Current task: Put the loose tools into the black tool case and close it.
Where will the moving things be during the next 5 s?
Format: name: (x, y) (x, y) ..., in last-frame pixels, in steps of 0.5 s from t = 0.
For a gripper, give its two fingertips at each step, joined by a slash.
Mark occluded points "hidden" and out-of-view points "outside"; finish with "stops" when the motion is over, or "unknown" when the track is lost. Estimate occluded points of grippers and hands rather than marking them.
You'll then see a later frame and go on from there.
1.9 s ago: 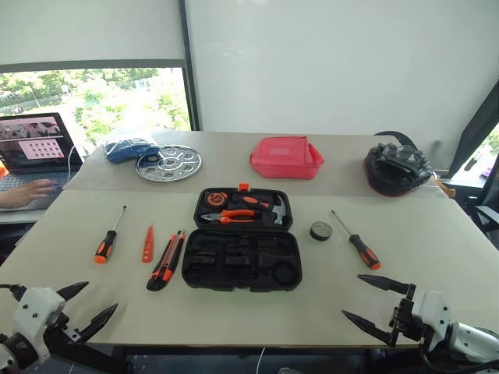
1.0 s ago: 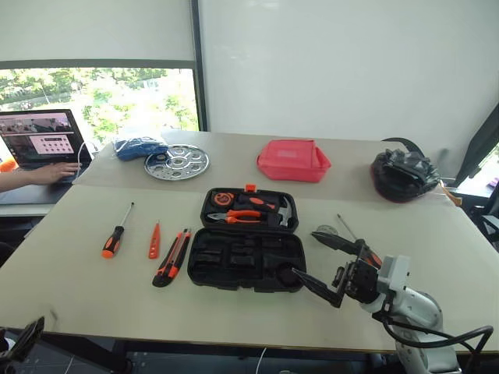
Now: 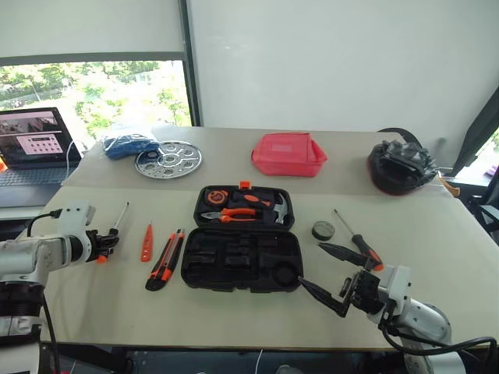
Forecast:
black and orange flathead screwdriver: (110, 238) (194, 210) (217, 213) (226, 224) (235, 235) stops
orange voltage tester pen: (147, 243) (158, 238) (159, 238) (157, 239) (155, 241) (156, 241) (156, 241) hidden hidden (154, 242) (153, 242)
orange and black utility knife: (165, 260) (175, 256) (176, 255) (174, 256) (172, 256) (173, 256) (174, 256) (174, 256) (175, 257) (171, 259) (170, 259)
black tool case: (242, 239) (252, 239) (252, 238) (250, 238) (248, 238) stops
left gripper: (106, 239)/(119, 239) (190, 213)/(191, 220) (213, 214)/(212, 223) (221, 223)/(219, 230) (228, 232)/(227, 238) (235, 229)/(228, 243) (233, 226)/(229, 234) (233, 228)/(231, 232) (236, 232)/(234, 235) (196, 226)/(200, 252) (179, 235)/(184, 269)
right gripper: (317, 244)/(298, 277) (347, 248)/(324, 281) (352, 250)/(328, 283) (352, 252)/(326, 284) (352, 253)/(324, 284) (350, 255)/(322, 286) (350, 257)/(322, 288) (351, 260)/(323, 290) (353, 260)/(324, 289) (417, 301)/(380, 321) (423, 262)/(390, 278)

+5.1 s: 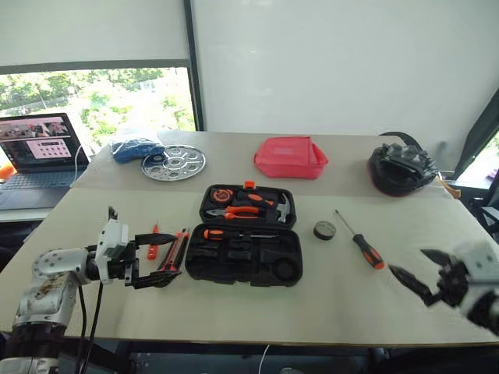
black and orange Phillips screwdriver: (363, 244) (371, 245) (386, 222) (267, 235) (263, 239) (255, 241) stops
left gripper: (177, 238)/(182, 272) (179, 236)/(186, 270) (178, 237)/(186, 270) (175, 243)/(186, 274) (175, 246)/(186, 278) (176, 245)/(186, 277) (176, 243)/(187, 275) (175, 243)/(186, 274) (173, 242)/(185, 273) (169, 242)/(182, 270) (108, 268)/(131, 287)
right gripper: (420, 249)/(388, 265) (382, 249)/(363, 256) (395, 228)/(384, 234) (284, 231)/(285, 242) (278, 233)/(278, 245) (269, 233)/(268, 247) (272, 232)/(271, 247) (265, 227)/(265, 248) (257, 235)/(255, 240) (250, 238)/(248, 243) (294, 242)/(287, 262)

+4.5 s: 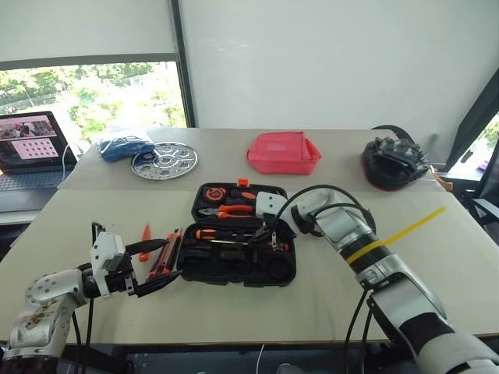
orange voltage tester pen: (145, 243) (146, 242) (147, 242) (149, 242) (153, 240) (177, 236) (220, 235) (226, 246) (224, 246) stops
orange and black utility knife: (163, 259) (164, 258) (165, 258) (167, 258) stops
black tape roll: (318, 228) (319, 228) (319, 228) (321, 228) (326, 230) stops
black tool case: (238, 235) (239, 235) (239, 235) (241, 235) (245, 235) stops
left gripper: (169, 242)/(182, 270) (108, 268)/(131, 287) (47, 294)/(79, 304) (127, 246)/(138, 248) (150, 240)/(158, 240) (171, 237)/(175, 242) (208, 231)/(209, 242) (214, 241)/(214, 249) (213, 242)/(212, 250) (211, 242)/(211, 251) (212, 230)/(214, 253)
right gripper: (250, 238)/(248, 243) (294, 242)/(287, 262) (337, 245)/(326, 280) (322, 226)/(310, 266) (317, 225)/(305, 266) (321, 230)/(309, 271) (329, 239)/(316, 279) (331, 244)/(317, 284) (329, 238)/(313, 277) (325, 237)/(310, 277) (324, 239)/(310, 278)

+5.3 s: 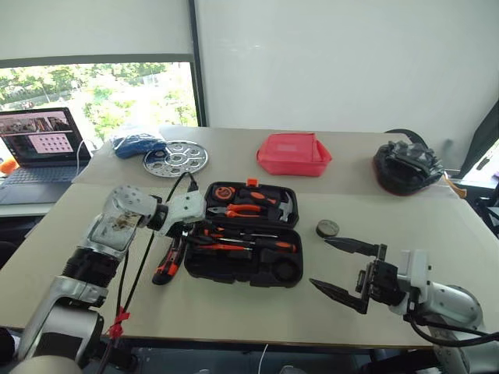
left gripper: (215, 228)/(217, 242) (218, 235)/(218, 246) (220, 242)/(219, 250) (223, 240)/(221, 245) (223, 235)/(220, 239) (220, 242)/(218, 246) (209, 244)/(209, 251) (146, 247)/(154, 269) (132, 248)/(146, 271) (153, 248)/(168, 262) (167, 247)/(183, 256)
right gripper: (324, 239)/(309, 278) (323, 240)/(308, 279) (322, 241)/(308, 279) (321, 241)/(307, 279) (320, 240)/(305, 279) (319, 240)/(304, 278) (327, 244)/(311, 281) (364, 263)/(346, 298) (361, 257)/(343, 293) (331, 234)/(315, 273) (314, 222)/(300, 264)

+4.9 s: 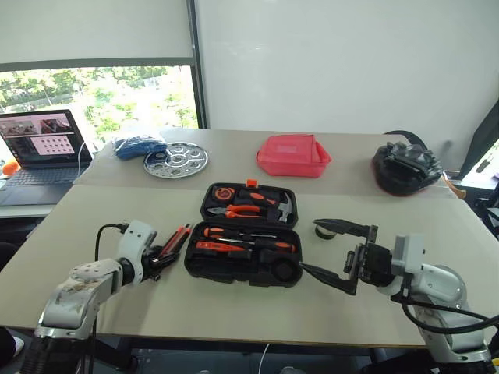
orange and black utility knife: (165, 252) (189, 256) (213, 261) (227, 264) stops
left gripper: (162, 247)/(180, 255) (184, 248)/(195, 261) (206, 250)/(210, 268) (222, 250)/(219, 273) (223, 252)/(221, 267) (225, 256)/(224, 261) (230, 259)/(229, 265) (233, 259)/(231, 264) (230, 253)/(228, 257) (229, 250)/(227, 255) (184, 234)/(189, 258)
right gripper: (313, 221)/(299, 263) (318, 227)/(304, 268) (324, 232)/(309, 273) (327, 233)/(311, 273) (325, 234)/(310, 273) (324, 235)/(309, 274) (324, 238)/(310, 277) (325, 241)/(309, 280) (324, 242)/(309, 280) (327, 242)/(310, 280) (385, 274)/(363, 305)

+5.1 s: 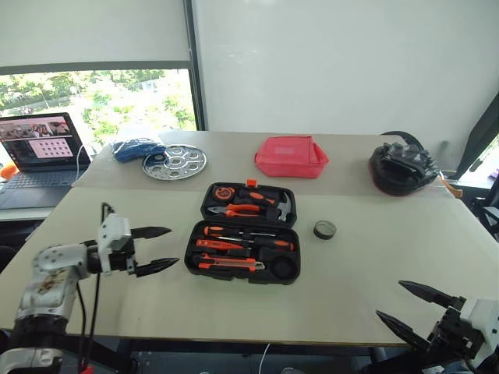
black and orange flathead screwdriver: (232, 232) (233, 231) (233, 231) (231, 231) (233, 230) (234, 230) (231, 230) (231, 236) (230, 243) stops
black and orange Phillips screwdriver: (260, 242) (261, 242) (262, 242) (260, 242) (262, 241) (263, 241) (260, 241) (260, 245) (260, 251) (258, 254) (257, 255)
orange voltage tester pen: (220, 245) (220, 244) (221, 244) (218, 244) (220, 243) (222, 243) (219, 244) (220, 250) (218, 258) (214, 259) (213, 260)
orange and black utility knife: (228, 263) (228, 263) (229, 263) (227, 263) (228, 263) (230, 263) (226, 263) (229, 269) (228, 277) (224, 280) (222, 281)
black tape roll: (324, 229) (327, 229) (328, 228) (305, 220) (292, 249) (286, 266) (282, 267) (286, 270) (287, 277) (283, 282) (281, 284)
black tool case: (245, 234) (246, 233) (246, 232) (244, 232) (246, 232) (248, 232) (244, 232) (245, 236) (243, 242) (240, 246) (239, 246)
left gripper: (172, 230)/(180, 259) (182, 231)/(192, 260) (189, 231)/(200, 262) (191, 237)/(200, 270) (192, 242)/(199, 276) (181, 237)/(188, 266) (183, 233)/(185, 245) (188, 242)/(187, 247) (184, 256)/(183, 262) (171, 252)/(175, 259) (184, 225)/(188, 231)
right gripper: (398, 281)/(376, 311) (354, 245)/(340, 271) (324, 228)/(318, 241) (300, 223)/(296, 231) (289, 252)/(285, 262) (286, 246)/(284, 264) (295, 237)/(293, 247) (302, 242)/(301, 246) (302, 253)/(301, 258) (308, 258)/(305, 266) (301, 230)/(299, 238)

